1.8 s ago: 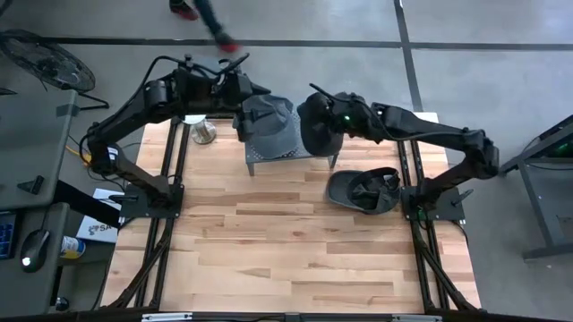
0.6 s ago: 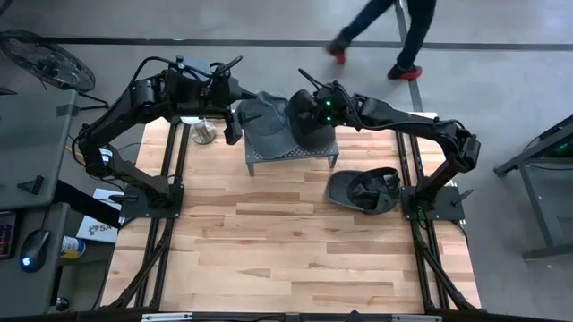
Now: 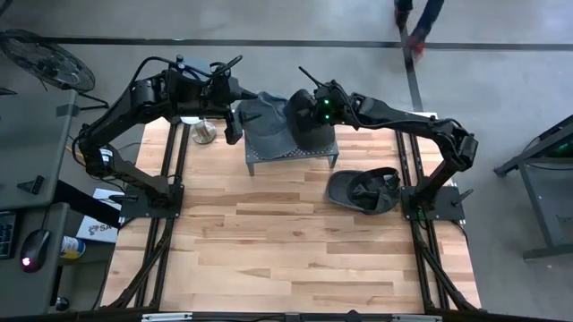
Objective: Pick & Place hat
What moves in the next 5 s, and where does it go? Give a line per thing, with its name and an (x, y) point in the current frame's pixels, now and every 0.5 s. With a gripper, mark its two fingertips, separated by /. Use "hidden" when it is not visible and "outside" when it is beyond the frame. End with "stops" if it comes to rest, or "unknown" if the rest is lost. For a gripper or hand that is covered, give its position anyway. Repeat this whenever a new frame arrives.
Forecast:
robot's left gripper: (257, 98)/(261, 114) (257, 98)/(261, 114) (257, 98)/(262, 114) (257, 98)/(262, 114) (257, 98)/(262, 114) (257, 98)/(262, 114) (257, 98)/(262, 114) (263, 105)/(266, 121) (266, 109)/(268, 125) stops
robot's right gripper: (306, 112)/(306, 112) (303, 114)/(304, 114) (302, 115)/(306, 114) (297, 119)/(308, 114) (304, 115)/(316, 109) (318, 112)/(330, 105) (340, 154)/(349, 140) (342, 199)/(346, 182) (342, 217)/(345, 201) (349, 213)/(353, 198) (346, 210)/(348, 203)

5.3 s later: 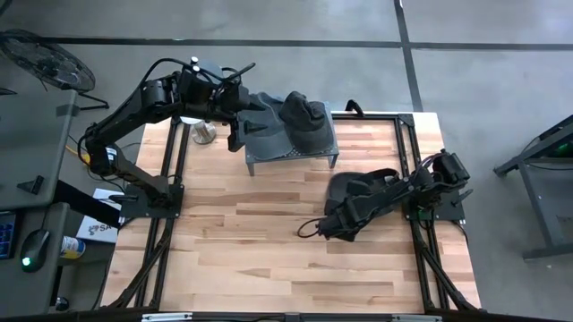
black baseball cap: (364, 192) (364, 209) (345, 197) (330, 152) (358, 89) (368, 63) (363, 65) (359, 67) (356, 68) (355, 69) (354, 72)
robot's left gripper: (265, 111)/(267, 127) (265, 111)/(267, 127) (268, 115)/(269, 131) (282, 116)/(280, 133) (297, 99)/(296, 116) (326, 93)/(326, 112) (324, 76)/(329, 104) (328, 81)/(333, 109) (328, 83)/(333, 110) (330, 93)/(332, 106) (330, 100)/(331, 102)
robot's right gripper: (348, 207)/(349, 207) (352, 215)/(352, 214) (353, 193)/(353, 192) (350, 159)/(350, 159) (379, 100)/(379, 100) (385, 85)/(385, 85) (380, 91)/(380, 91) (376, 92)/(376, 91) (375, 93)/(375, 92) (374, 93)/(374, 93) (370, 95)/(371, 93)

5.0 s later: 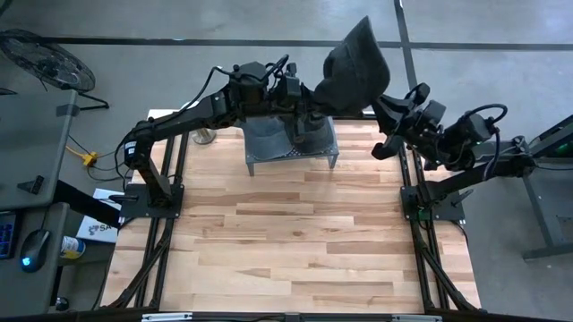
black baseball cap: (354, 72) (347, 94) (325, 132) (306, 165) (296, 177) (292, 180) (289, 184) (289, 187) (289, 188) (286, 190) (298, 192)
robot's left gripper: (330, 100)/(331, 102) (319, 103)/(320, 104) (309, 118)/(309, 120) (300, 150)/(299, 152) (295, 159)/(294, 160) (294, 160)/(293, 161) (287, 169)/(285, 171) (288, 169)/(286, 170) (288, 168)/(287, 170) (291, 165)/(290, 166) (292, 171)/(290, 172)
robot's right gripper: (370, 95)/(371, 93) (365, 114)/(368, 108) (359, 152)/(360, 144) (347, 158)/(347, 149) (325, 158)/(324, 144) (312, 161)/(308, 140) (318, 164)/(309, 144) (309, 168)/(297, 150) (312, 174)/(302, 163) (311, 181)/(305, 174) (314, 173)/(313, 172)

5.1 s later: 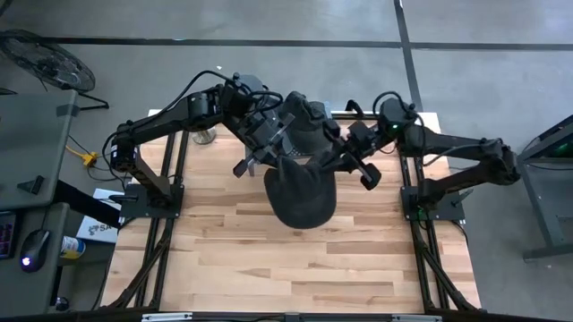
black baseball cap: (301, 192) (290, 188) (291, 187) (288, 189) (288, 188) (289, 179) (296, 171) (314, 154) (316, 124) (311, 119) (310, 119)
robot's left gripper: (292, 171)/(290, 172) (292, 171)/(290, 172) (292, 170)/(291, 172) (292, 170)/(291, 171) (292, 170)/(291, 172) (296, 165)/(293, 169) (300, 146)/(296, 156) (276, 121)/(276, 131) (257, 118)/(259, 128) (251, 113)/(254, 123) (251, 113)/(254, 123)
robot's right gripper: (318, 170)/(318, 169) (329, 163)/(321, 151) (315, 168)/(306, 150) (302, 178)/(292, 161) (299, 175)/(294, 168) (295, 168)/(295, 168) (302, 161)/(302, 161) (320, 148)/(320, 148) (324, 112)/(324, 112) (309, 108)/(309, 108) (309, 106)/(309, 106)

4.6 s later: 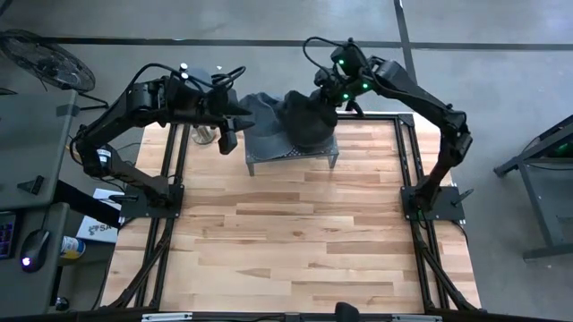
robot's left gripper: (251, 113)/(254, 123) (251, 113)/(254, 123) (251, 113)/(254, 123) (251, 113)/(254, 123) (251, 113)/(254, 123) (251, 114)/(254, 123) (251, 114)/(254, 123) (250, 113)/(253, 122) (252, 132)/(254, 140) (231, 145)/(232, 151) (225, 156)/(226, 161)
robot's right gripper: (307, 108)/(307, 108) (309, 107)/(309, 107) (309, 108)/(309, 108) (308, 115)/(308, 114) (307, 118)/(310, 112) (310, 115)/(315, 106) (315, 111)/(320, 100) (342, 107)/(347, 94) (364, 129)/(367, 118) (368, 149)/(370, 142) (360, 161)/(360, 156)

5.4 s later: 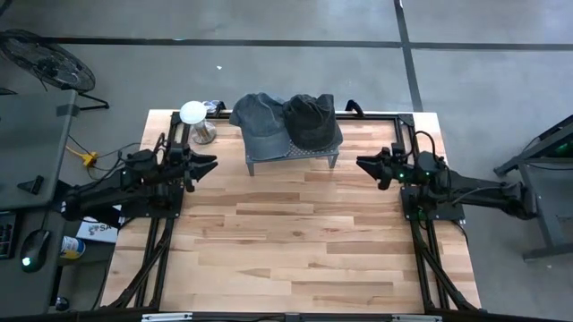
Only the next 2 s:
robot's left gripper: (218, 158)/(219, 163) (217, 165)/(218, 170) (218, 166)/(219, 172) stops
robot's right gripper: (356, 161)/(356, 158) (356, 161)/(357, 157) (353, 174)/(354, 167) stops

